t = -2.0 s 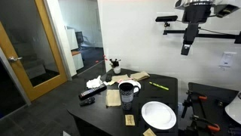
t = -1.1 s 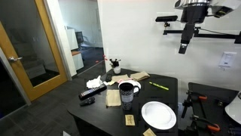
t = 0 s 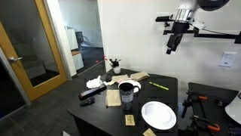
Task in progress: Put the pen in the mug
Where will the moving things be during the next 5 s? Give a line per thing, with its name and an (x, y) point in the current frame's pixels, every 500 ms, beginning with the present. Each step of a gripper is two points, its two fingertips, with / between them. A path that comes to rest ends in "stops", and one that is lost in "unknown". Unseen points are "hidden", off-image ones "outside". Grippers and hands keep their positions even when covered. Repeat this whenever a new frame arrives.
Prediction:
gripper: (173, 51)/(168, 54) (172, 57)/(167, 60) (169, 62)/(166, 66) (167, 68)/(164, 72) (167, 73)/(163, 77) (167, 76)/(162, 81) (167, 76)/(162, 81) (163, 77)/(159, 82) (160, 80)/(155, 85) (159, 82)/(155, 86) (158, 84)/(157, 85)

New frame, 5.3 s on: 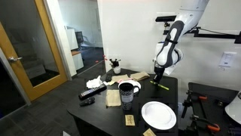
yellow highlighter pen: (160, 85) (157, 82) (154, 77) (152, 68) (152, 58) (152, 50) (152, 50) (151, 52) (146, 58) (142, 60) (138, 60)
gripper: (157, 84)/(157, 85) (156, 83)/(155, 84) (151, 76)/(151, 77) (149, 67)/(148, 68) (148, 57)/(148, 57) (148, 49)/(147, 50) (148, 50)/(147, 50) (147, 52)/(146, 53) (141, 59)/(141, 59) (138, 61)/(138, 61) (135, 60)/(135, 60)

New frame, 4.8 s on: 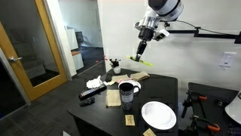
yellow highlighter pen: (140, 61) (136, 60) (133, 60) (135, 60) (135, 59) (135, 59) (130, 59) (130, 63) (131, 66) (129, 68) (126, 69)
gripper: (136, 61)/(137, 61) (132, 59)/(133, 59) (130, 60)/(132, 60) (132, 59)/(134, 59) (133, 59)/(135, 59) (133, 59)/(135, 60) (127, 59)/(130, 59) (129, 62)/(131, 63) (130, 67)/(132, 68) (127, 67)/(129, 68) (124, 69)/(127, 69)

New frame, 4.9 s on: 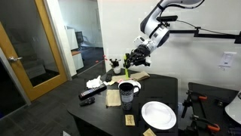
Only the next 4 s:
yellow highlighter pen: (126, 68) (126, 73) (127, 78) (128, 82) (129, 88) (129, 96) stops
gripper: (125, 67)/(127, 68) (124, 72)/(126, 73) (125, 77)/(127, 78) (127, 82)/(129, 83) (125, 82)/(132, 85) (122, 79)/(135, 84) (119, 70)/(131, 75) (116, 53)/(130, 58) (115, 37)/(130, 42)

